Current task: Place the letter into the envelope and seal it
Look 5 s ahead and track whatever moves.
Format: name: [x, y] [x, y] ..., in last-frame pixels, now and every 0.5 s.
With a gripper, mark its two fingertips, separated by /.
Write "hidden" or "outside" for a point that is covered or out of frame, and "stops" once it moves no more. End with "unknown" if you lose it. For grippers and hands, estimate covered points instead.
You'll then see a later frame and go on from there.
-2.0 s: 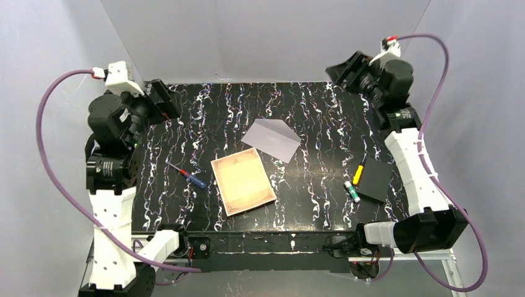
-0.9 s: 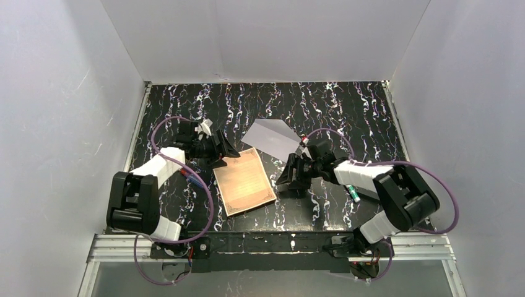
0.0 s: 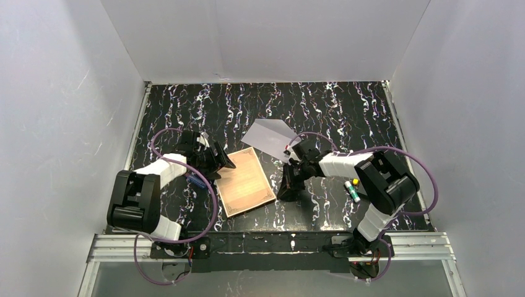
cream and tan paper letter: [244, 181] [246, 184] [248, 184] [249, 186] [249, 190] [250, 193] [248, 192] [245, 189] stops
robot's left gripper: [221, 176]/[234, 166] [222, 179]/[233, 170] [224, 179]/[234, 170] [231, 168]/[239, 162] [234, 177]/[239, 173] [233, 184]/[236, 181] [233, 187]/[234, 186] [233, 187]/[234, 186] [231, 184]/[235, 181] [236, 174]/[240, 172] [237, 187]/[239, 186]
robot's right gripper: [278, 196]/[278, 196] [279, 190]/[289, 194] [276, 193]/[277, 194] [288, 193]/[288, 193] [287, 188]/[301, 187] [281, 192]/[290, 195] [276, 176]/[276, 176] [259, 171]/[266, 175] [265, 174]/[278, 179] [273, 181]/[284, 184] [262, 173]/[262, 173]

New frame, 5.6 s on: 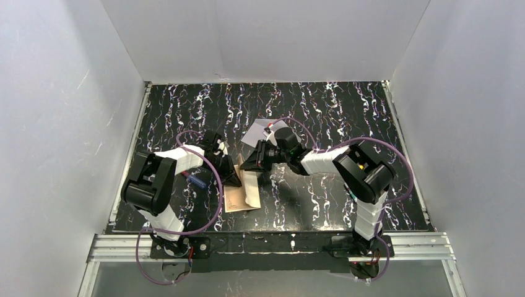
robot's left gripper: [240, 185]/[241, 184] [240, 185]/[241, 184] [237, 184]/[239, 183] [232, 171]/[238, 168] [233, 187]/[239, 186] [241, 187]/[246, 185] [225, 195]/[231, 193] [225, 198]/[230, 195] [225, 198]/[229, 196] [229, 179]/[233, 178] [229, 193]/[232, 192]
robot's right gripper: [241, 166]/[242, 167] [243, 174]/[251, 177] [244, 183]/[254, 183] [243, 182]/[253, 182] [236, 174]/[249, 179] [236, 174]/[249, 179] [236, 173]/[249, 179] [243, 174]/[256, 177] [244, 174]/[256, 176] [242, 160]/[254, 158] [235, 159]/[242, 155]

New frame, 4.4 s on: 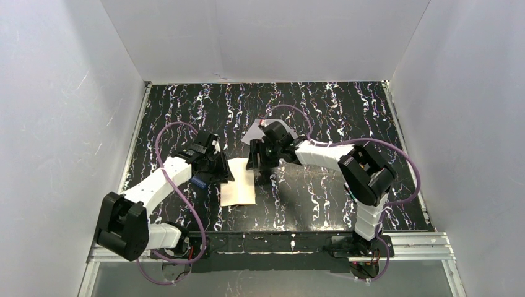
cream and tan paper letter: [238, 182] [238, 182] [236, 185] [238, 189] [239, 189] [244, 167] [253, 108] [255, 57] [256, 40] [254, 47] [252, 64]
robot's left gripper: [228, 181]/[233, 179] [229, 191]/[233, 190] [224, 197]/[225, 197] [222, 197]/[223, 197] [221, 196]/[222, 196] [212, 163]/[230, 159] [216, 136]/[239, 130] [240, 80]/[253, 74] [251, 60]/[258, 53] [249, 47]/[252, 41] [255, 60]/[255, 59]
robot's right gripper: [247, 168]/[259, 167] [235, 158]/[243, 154] [238, 170]/[243, 165] [241, 177]/[244, 172] [245, 180]/[246, 179] [250, 164]/[250, 164] [262, 103]/[262, 103] [277, 53]/[277, 53] [275, 42]/[275, 42] [274, 43]/[274, 43] [284, 55]/[286, 67]

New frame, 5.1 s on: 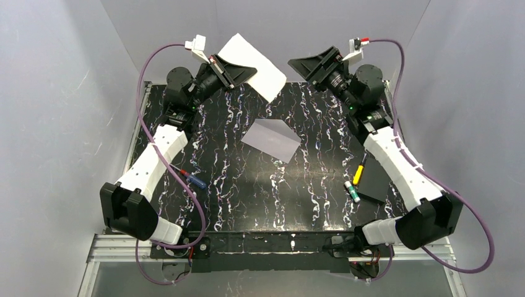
cream and tan paper letter: [251, 68] [264, 90] [264, 94] [263, 95] [261, 98] [258, 97] [258, 94] [257, 88] [256, 80] [255, 75] [256, 73]
robot's left gripper: [256, 68]/[257, 68] [265, 92]/[265, 92] [265, 96]/[265, 96] [265, 98]/[265, 98] [265, 99]/[265, 99] [265, 100]/[265, 100] [264, 100]/[265, 100] [247, 94]/[254, 95] [250, 89]/[253, 87] [252, 83]/[252, 83] [253, 90]/[253, 90]
robot's right gripper: [289, 61]/[298, 69] [264, 88]/[272, 85] [268, 78]/[279, 77] [273, 74]/[281, 73] [260, 84]/[265, 83] [256, 83]/[258, 82] [257, 79]/[257, 79] [260, 65]/[260, 65] [261, 55]/[261, 55] [261, 52]/[261, 53] [254, 64]/[254, 64]

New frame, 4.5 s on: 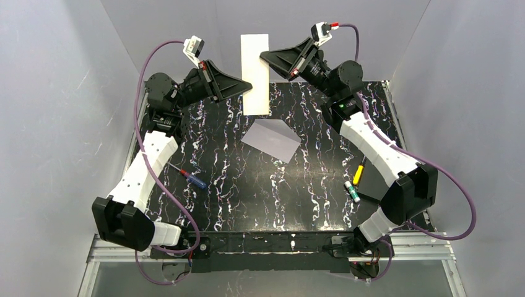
cream and tan paper letter: [255, 75] [256, 73] [259, 66] [263, 58] [266, 63] [264, 87] [259, 120] [256, 136] [253, 141] [253, 139] [270, 131]
robot's left gripper: [252, 83]/[252, 83] [253, 90]/[253, 90] [259, 84]/[259, 83] [257, 83]/[257, 82] [256, 81]/[256, 81] [253, 108]/[253, 108] [240, 136]/[240, 137] [232, 142]/[233, 143] [229, 146]/[230, 147] [229, 147]/[229, 148] [209, 120]/[229, 141]
robot's right gripper: [261, 53]/[260, 53] [254, 64]/[254, 64] [260, 45]/[260, 45] [268, 39]/[268, 39] [271, 40]/[270, 42] [292, 62]/[304, 71] [261, 102]/[270, 88] [245, 143]/[247, 124] [245, 148]/[246, 131] [241, 140]/[241, 140] [266, 121]/[266, 121]

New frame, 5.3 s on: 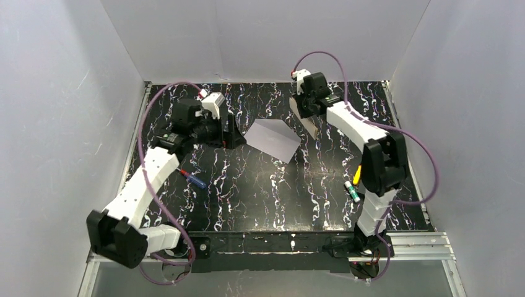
cream and tan paper letter: [304, 118] [299, 128] [290, 152] [291, 149] [260, 130] [266, 133] [263, 133] [264, 136] [264, 139] stops
lavender-grey envelope: [272, 139] [272, 139] [267, 148] [251, 152] [250, 153] [250, 153] [252, 153] [255, 153] [258, 153] stops
robot's left gripper: [226, 138]/[246, 140] [234, 150]/[252, 142] [240, 150]/[255, 143] [239, 153]/[252, 148] [232, 157]/[240, 155] [231, 158]/[233, 158] [235, 162]/[239, 160] [238, 162]/[242, 160] [243, 161]/[246, 159] [237, 143]/[241, 140] [238, 141]/[240, 140]
robot's right gripper: [300, 112]/[300, 112] [295, 122]/[295, 122] [287, 148]/[287, 148] [288, 142]/[288, 142] [260, 122]/[260, 122] [268, 127]/[268, 127] [267, 127]/[267, 127] [265, 130]/[265, 130] [268, 138]/[268, 138] stops

